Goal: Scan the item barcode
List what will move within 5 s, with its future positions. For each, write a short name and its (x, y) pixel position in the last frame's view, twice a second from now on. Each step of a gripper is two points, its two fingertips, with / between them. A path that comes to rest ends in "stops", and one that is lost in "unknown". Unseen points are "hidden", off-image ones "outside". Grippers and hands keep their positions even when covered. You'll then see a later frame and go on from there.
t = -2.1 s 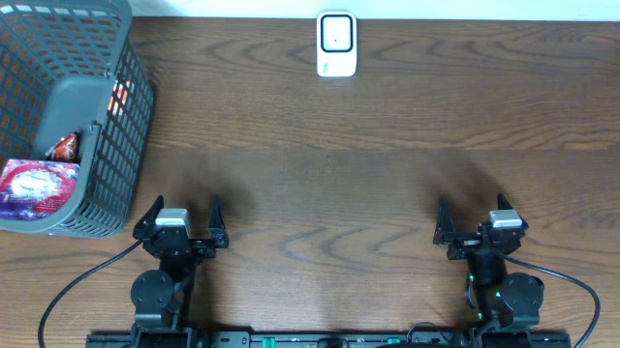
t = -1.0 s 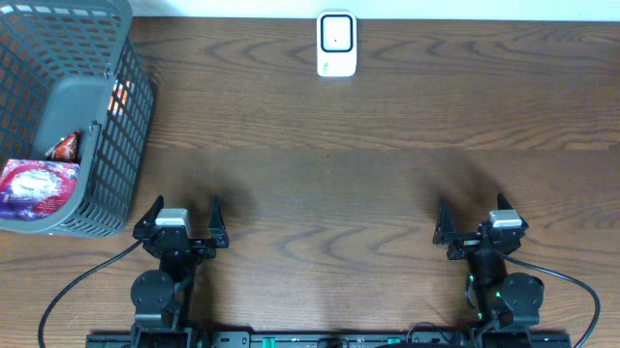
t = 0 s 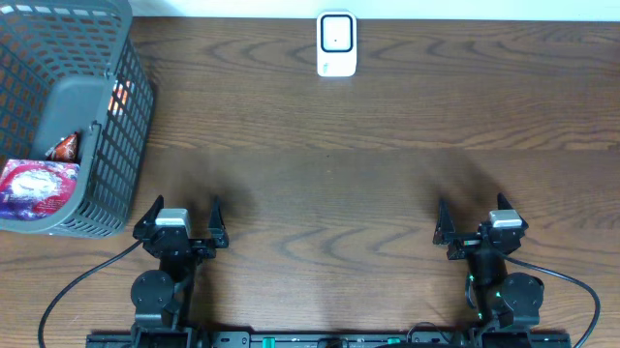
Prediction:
pink and purple square pack: (36, 189) (36, 189) (36, 189) (36, 189) (36, 189) (36, 189) (36, 189) (35, 160) (32, 85) (107, 30) (304, 91)
robot's left gripper: (164, 198)/(215, 198) (199, 183)/(245, 206) (116, 144)/(190, 168) outside/(68, 5) outside/(15, 103) (2, 153)/(59, 133) (24, 190)/(78, 179) (56, 196)/(61, 195) (18, 73)/(24, 71) (168, 10)/(175, 9) (331, 97)/(335, 97)

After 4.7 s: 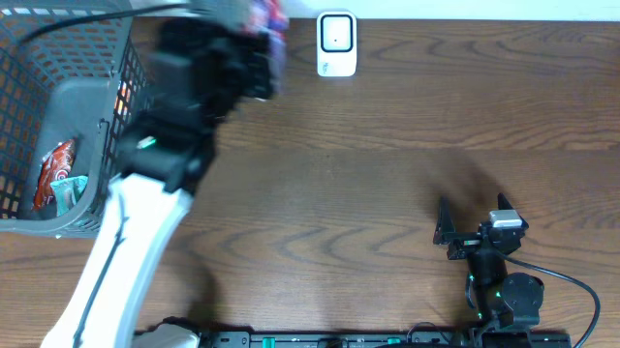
pink and purple square pack: (262, 41) (332, 125) (359, 155) (359, 155) (359, 155) (359, 155) (359, 155) (360, 155) (367, 158) stops
robot's left gripper: (267, 40)/(273, 40) (344, 130)/(355, 129) (335, 123)/(367, 120) (293, 88)/(327, 89) (306, 135)/(338, 135) (326, 177)/(351, 175) (301, 132)/(302, 132) (317, 134)/(319, 134) (329, 173)/(331, 173) (328, 166)/(329, 166) (216, 55)/(265, 52)

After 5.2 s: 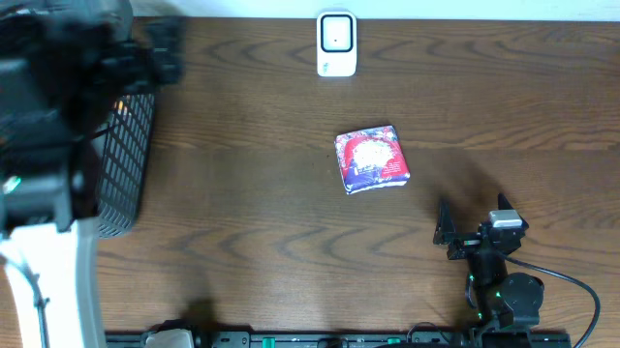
teal packet: hidden (69, 196) (69, 196) hidden hidden (46, 66) (126, 41) (245, 61) (311, 146) (331, 166) (328, 159)
robot's left gripper: (110, 30)/(171, 22) outside/(34, 65) (18, 180)/(71, 156) (57, 211)/(100, 190) (83, 207)/(85, 206) (56, 131)/(59, 129) (118, 36)/(121, 35) (252, 82)/(254, 81) (305, 153)/(307, 152) (328, 166)/(330, 165) (336, 147)/(339, 147)

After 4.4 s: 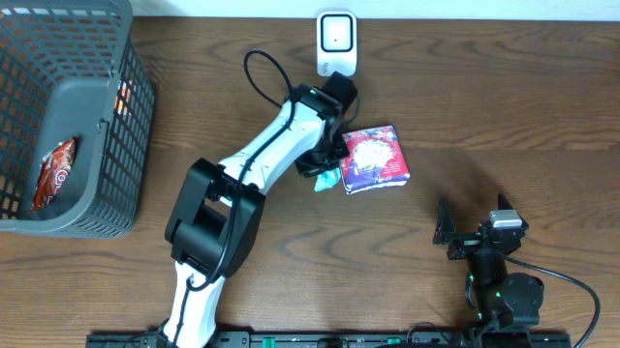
pink and purple square pack: (372, 159) (378, 157) (383, 154) stops
teal packet: (331, 167) (329, 160) (326, 154) stops
robot's left gripper: (324, 170)/(326, 169) (339, 148)/(341, 147) (318, 152)/(323, 151) (300, 148)/(320, 142) (140, 27)/(172, 9) outside outside/(28, 147) (17, 156)/(62, 141) (22, 159)/(66, 146) (33, 162)/(75, 153) (48, 177)/(78, 170)

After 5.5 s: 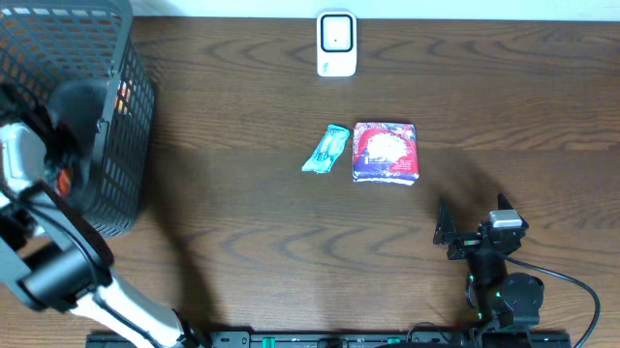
red-brown snack bar: (59, 158) (41, 39) (183, 70) (269, 121) (283, 142) (284, 153) stops
robot's left gripper: (59, 155)/(61, 154) (38, 22)/(40, 21) (201, 72)/(202, 70) (279, 121)/(280, 121) (273, 144)/(282, 142) (252, 92)/(285, 87) outside (0, 100)/(29, 55) (53, 123)/(82, 86) (78, 130)/(104, 95) (90, 112)/(116, 79)

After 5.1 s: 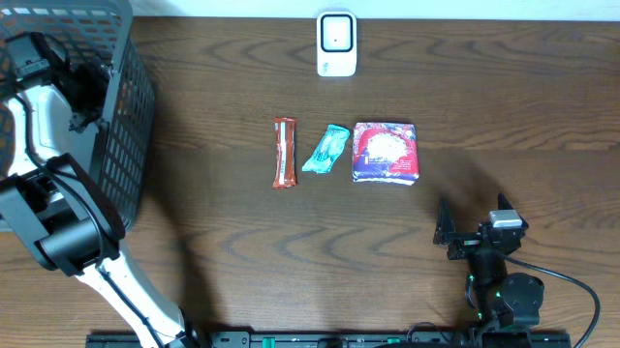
small orange and white packet: hidden hidden hidden hidden (48, 49) (46, 12) (184, 55) (239, 107) (245, 135) (254, 141) (256, 154)
robot's left gripper: (91, 112)/(118, 79) (95, 119)/(122, 87) (101, 122)/(123, 96) (111, 110)/(113, 107) (39, 69)/(41, 66) (65, 28)/(67, 25) (224, 66)/(227, 64) (228, 120)/(231, 118) (236, 140)/(239, 139) (243, 143)/(246, 142) (243, 150)/(253, 148)

